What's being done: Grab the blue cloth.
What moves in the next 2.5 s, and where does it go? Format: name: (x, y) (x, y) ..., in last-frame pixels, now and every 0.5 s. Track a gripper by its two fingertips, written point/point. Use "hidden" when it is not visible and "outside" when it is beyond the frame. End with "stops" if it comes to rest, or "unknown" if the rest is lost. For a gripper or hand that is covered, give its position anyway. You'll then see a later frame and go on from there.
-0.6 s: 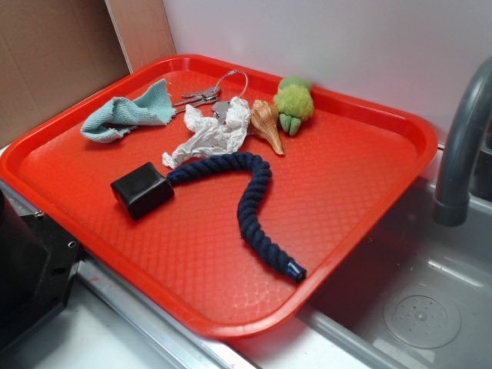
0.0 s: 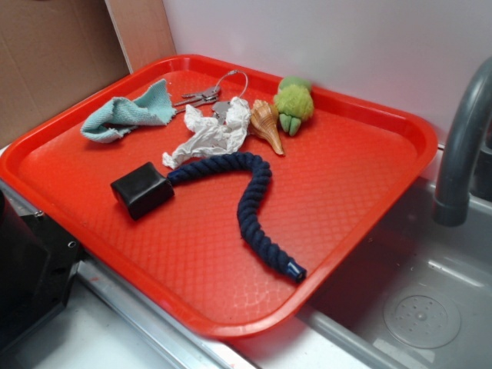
robot's right gripper: outside (43, 58)/(96, 44) (49, 94)/(94, 79) (81, 108)/(123, 99) (132, 125)/(166, 126) (141, 126)/(157, 127)

